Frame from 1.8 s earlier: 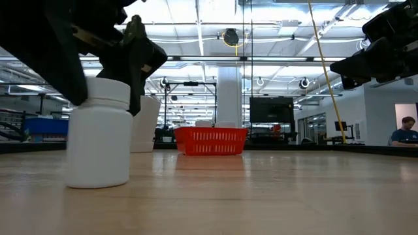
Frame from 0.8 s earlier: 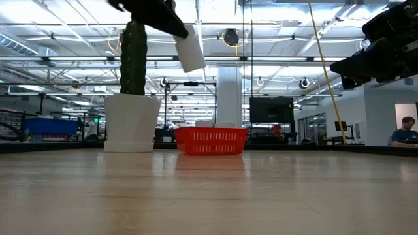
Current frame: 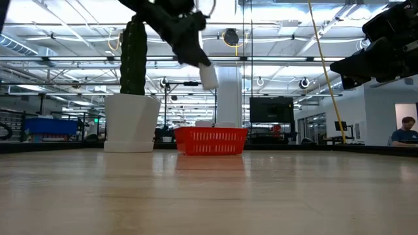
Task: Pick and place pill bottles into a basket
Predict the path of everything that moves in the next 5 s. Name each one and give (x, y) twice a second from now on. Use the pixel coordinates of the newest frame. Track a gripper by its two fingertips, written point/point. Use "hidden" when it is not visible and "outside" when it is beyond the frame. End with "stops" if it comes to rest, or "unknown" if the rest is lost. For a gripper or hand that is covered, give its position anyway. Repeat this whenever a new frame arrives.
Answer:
white pill bottle: (208, 75) (206, 104) (205, 120) (203, 133) stops
robot's left gripper: (209, 69)/(210, 65) (209, 99)/(209, 96) (209, 114)/(209, 112) (206, 130)/(206, 128) (207, 132)/(207, 130) (205, 133)/(206, 132) (208, 133)/(210, 131) (208, 133)/(210, 132) (209, 129)/(211, 129) (211, 117)/(214, 118) (203, 107)/(198, 104)

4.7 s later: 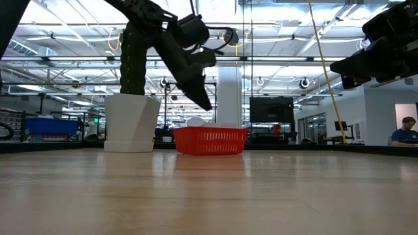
white pill bottle: (200, 134) (200, 134) (200, 135) (199, 141) stops
robot's left gripper: (209, 109)/(210, 109) (202, 107)/(192, 105) (192, 120)/(182, 127) (192, 104)/(184, 113) (176, 93)/(170, 101) (183, 94)/(181, 102) (195, 89)/(191, 87) (194, 116)/(188, 116) (201, 125)/(196, 125) (202, 131)/(197, 130) (203, 145)/(198, 146)

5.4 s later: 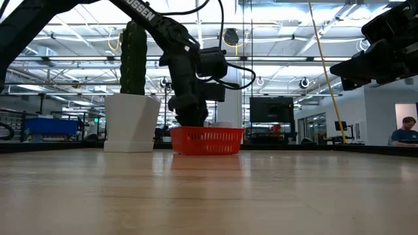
white pill bottle: (197, 142) (199, 119) (218, 72) (241, 47) (260, 36) (266, 44) (258, 57) (265, 48) stops
robot's left gripper: (202, 145)/(198, 145) (205, 120)/(203, 119) (226, 64)/(223, 54) (253, 26)/(248, 11) (264, 34)/(266, 24) (269, 44)/(273, 33) (262, 57)/(266, 47) (268, 47)/(271, 37) (269, 44)/(272, 34) (259, 61)/(269, 40) (246, 77)/(251, 61)
robot's right gripper: (333, 77)/(333, 77) (333, 77)/(333, 77) (333, 77)/(333, 77) (324, 26)/(324, 26) (308, 25)/(303, 36) (277, 30)/(274, 44) (271, 23)/(269, 35) (270, 30)/(268, 41) (270, 31)/(268, 38) stops

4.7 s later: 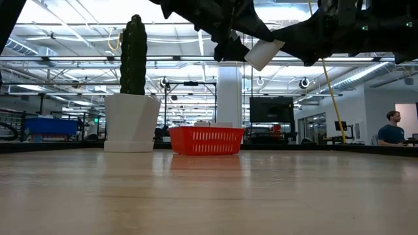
white pill bottle: (265, 51) (268, 46) (257, 58) (239, 76) (216, 104) (203, 122) (204, 126) (206, 131) (206, 134) stops
robot's left gripper: (256, 64)/(266, 43) (237, 82)/(242, 69) (229, 80)/(230, 70) (191, 25)/(189, 11) (173, 17)/(169, 2) (173, 14)/outside (173, 14)/outside (173, 14)/outside (173, 14)/outside (171, 22)/(166, 6) (144, 59)/(143, 40)
robot's right gripper: (270, 33)/(269, 40) (271, 30)/(270, 37) (262, 40)/(262, 47) (235, 55)/(236, 61) (203, 87)/(207, 90) (205, 113)/(209, 115) (207, 118)/(211, 120) (206, 118)/(211, 120) (206, 117)/(212, 120) (204, 103)/(210, 106) (234, 72)/(233, 81)

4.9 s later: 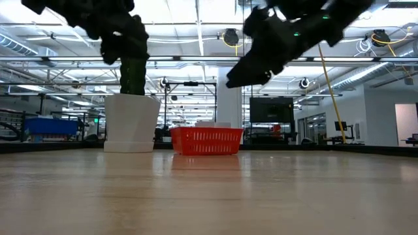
white pill bottle: hidden hidden hidden hidden hidden hidden hidden hidden (116, 102) (165, 78) (184, 75)
robot's left gripper: (150, 56)/(147, 39) (104, 69)/(92, 47) (25, 63)/outside outside outside outside outside outside (68, 93)/(50, 84) (168, 66)/(165, 60) (184, 61)/(185, 57)
robot's right gripper: (226, 79)/(227, 86) (292, 60)/(291, 62) (329, 35)/(328, 36) (336, 35)/(336, 35) (345, 41)/(344, 41) (348, 42)/(347, 42) stops

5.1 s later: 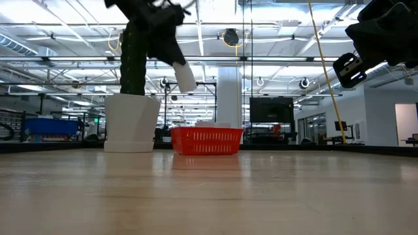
white pill bottle: (184, 76) (185, 112) (188, 137) stops
robot's left gripper: (182, 69)/(184, 65) (186, 105)/(188, 102) (189, 129)/(191, 128) (186, 106)/(189, 103) (166, 59)/(165, 56) (113, 37)/(111, 35) (82, 23)/(80, 21) (84, 42)/(82, 41) (89, 49)/(87, 48) (89, 45)/(87, 44) (89, 45)/(87, 44)
robot's right gripper: (348, 42)/(348, 43) (348, 41)/(348, 42) (348, 41)/(348, 42) (348, 41)/(347, 42) (348, 41)/(347, 42) (347, 28)/(347, 28) outside (359, 13)/(359, 13) (352, 39)/(351, 39) (356, 46)/(355, 46) (356, 46)/(355, 46)

